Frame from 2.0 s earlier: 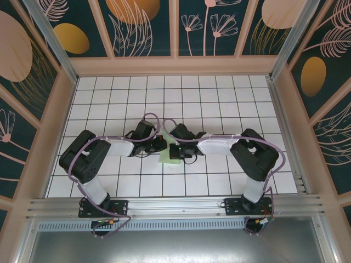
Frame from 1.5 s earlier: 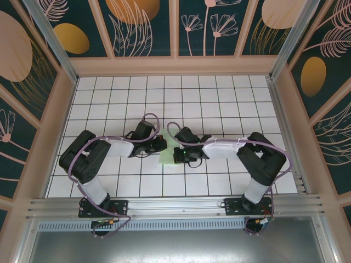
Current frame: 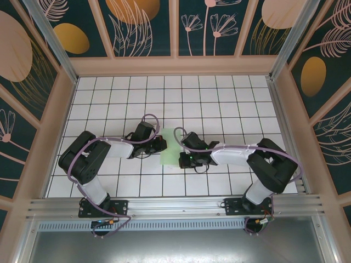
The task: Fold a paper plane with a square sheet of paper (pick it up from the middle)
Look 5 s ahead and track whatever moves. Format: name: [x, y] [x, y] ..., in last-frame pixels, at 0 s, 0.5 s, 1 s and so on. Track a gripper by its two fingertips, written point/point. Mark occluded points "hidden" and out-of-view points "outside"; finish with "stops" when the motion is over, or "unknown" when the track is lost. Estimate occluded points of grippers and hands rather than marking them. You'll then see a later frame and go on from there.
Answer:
light green folded paper: [171, 147] [170, 147] [170, 147] [169, 147] [169, 147] [170, 147] [170, 146] [171, 145] [171, 144] [160, 135] [137, 124]
robot's left gripper: [166, 146]/[166, 146] [163, 142]/[169, 140] [149, 141]/[162, 134] [150, 146]/[161, 138] [159, 146]/[165, 141] [161, 148]/[167, 144] [163, 148]/[169, 144] [167, 142]/[170, 141] [168, 142]/[169, 141] [162, 133]/[162, 133] [135, 110]/[135, 110]
robot's right gripper: [181, 164]/[182, 164] [184, 150]/[188, 151] [180, 143]/[188, 144] [176, 145]/[178, 145] [178, 146]/[178, 146] [178, 144]/[178, 144] [180, 145]/[180, 145] [178, 143]/[183, 143] [181, 136]/[188, 137] [184, 135]/[192, 136] [194, 129]/[206, 131]

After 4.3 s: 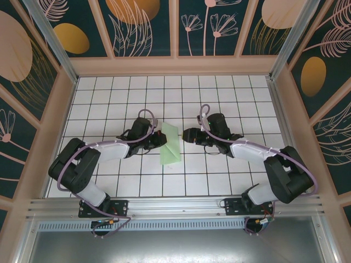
light green folded paper: [171, 144] [145, 123] [124, 124] [144, 136] [149, 135] [149, 135] [161, 140] [172, 144] [178, 147] stops
robot's left gripper: [166, 140]/[166, 139] [146, 115]/[146, 115] [132, 121]/[132, 121] [148, 134]/[148, 134] [161, 124]/[175, 125] [130, 126]/[149, 120] [111, 138]/[127, 127] [114, 137]/[130, 127] [133, 134]/[143, 128] [168, 140]/[170, 139] [172, 145]/[173, 145]
robot's right gripper: [182, 135]/[190, 137] [189, 132]/[199, 134] [201, 126]/[213, 129] [208, 128]/[220, 132] [207, 129]/[219, 134] [171, 131]/[179, 133] [141, 133]/[145, 133] [152, 141]/[156, 141] [173, 139]/[180, 138] [190, 144]/[198, 147] [190, 146]/[197, 149]

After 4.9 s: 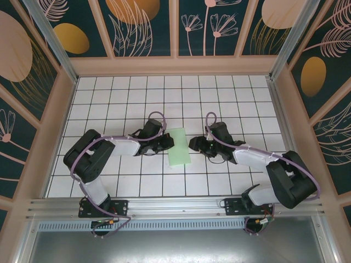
robot's left gripper: [173, 144]/[174, 144] [172, 145]/[172, 145] [172, 145]/[172, 145] [172, 144]/[173, 144] [172, 129]/[173, 128] [169, 137]/[169, 137] stops
robot's right gripper: [190, 145]/[197, 149] [188, 152]/[195, 155] [184, 155]/[189, 157] [187, 157]/[187, 158] [187, 156]/[187, 156] [183, 153]/[184, 153] [176, 150]/[176, 150] [175, 149]/[175, 149] [174, 148]/[174, 148] stops

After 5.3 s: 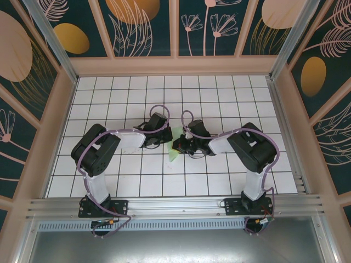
robot's left gripper: [170, 137]/[170, 137] [170, 137]/[170, 137] [170, 137]/[170, 137] [170, 137]/[170, 137] [164, 135]/[167, 134] [154, 135]/[159, 133] [166, 139]/[167, 138] [170, 145]/[170, 145] [170, 145]/[170, 145] [170, 145]/[170, 145] [168, 141]/[171, 140]
robot's right gripper: [172, 147]/[172, 148] [172, 148]/[172, 148] [172, 148]/[173, 148] [173, 148]/[173, 148] [170, 147]/[173, 148] [170, 146]/[173, 148] [173, 148]/[173, 148] [173, 148]/[173, 148] [174, 147]/[174, 148] [179, 142]/[179, 143] [179, 145]/[179, 145]

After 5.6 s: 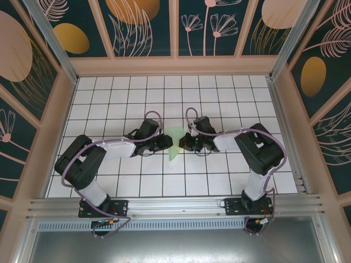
robot's right gripper: [179, 145]/[179, 145] [178, 146]/[179, 146] [178, 146]/[178, 146] [178, 144]/[178, 144] [176, 129]/[177, 129] [177, 132]/[178, 132] [177, 132]/[178, 132] [179, 130]/[179, 130] [173, 143]/[173, 143] [175, 146]/[175, 146] [175, 146]/[175, 146]

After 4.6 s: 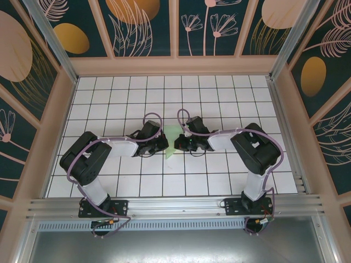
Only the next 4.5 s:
robot's left gripper: [166, 144]/[166, 144] [165, 140]/[168, 139] [170, 147]/[170, 147] [170, 154]/[170, 154] [169, 157]/[169, 156] [166, 161]/[166, 161] [168, 156]/[169, 156] stops

